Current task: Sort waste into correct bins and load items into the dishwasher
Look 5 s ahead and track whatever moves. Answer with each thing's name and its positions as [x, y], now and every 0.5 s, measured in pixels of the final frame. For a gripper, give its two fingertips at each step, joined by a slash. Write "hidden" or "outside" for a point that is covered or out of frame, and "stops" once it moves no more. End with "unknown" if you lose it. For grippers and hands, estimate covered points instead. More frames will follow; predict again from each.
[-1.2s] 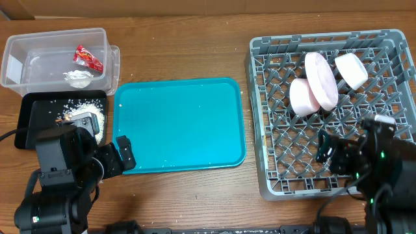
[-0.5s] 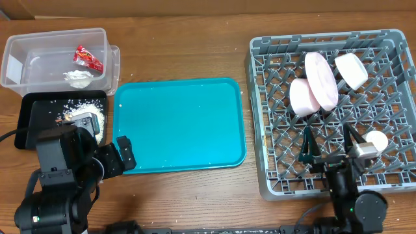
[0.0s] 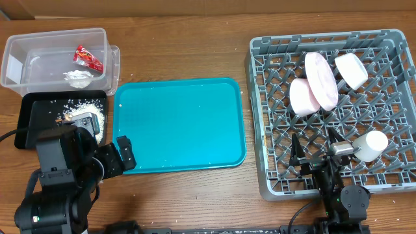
robot's left gripper: [91, 153]/[129, 141] [91, 153]/[129, 141] [95, 152]/[133, 142] [98, 147]/[135, 140] [108, 139]/[143, 136] stops

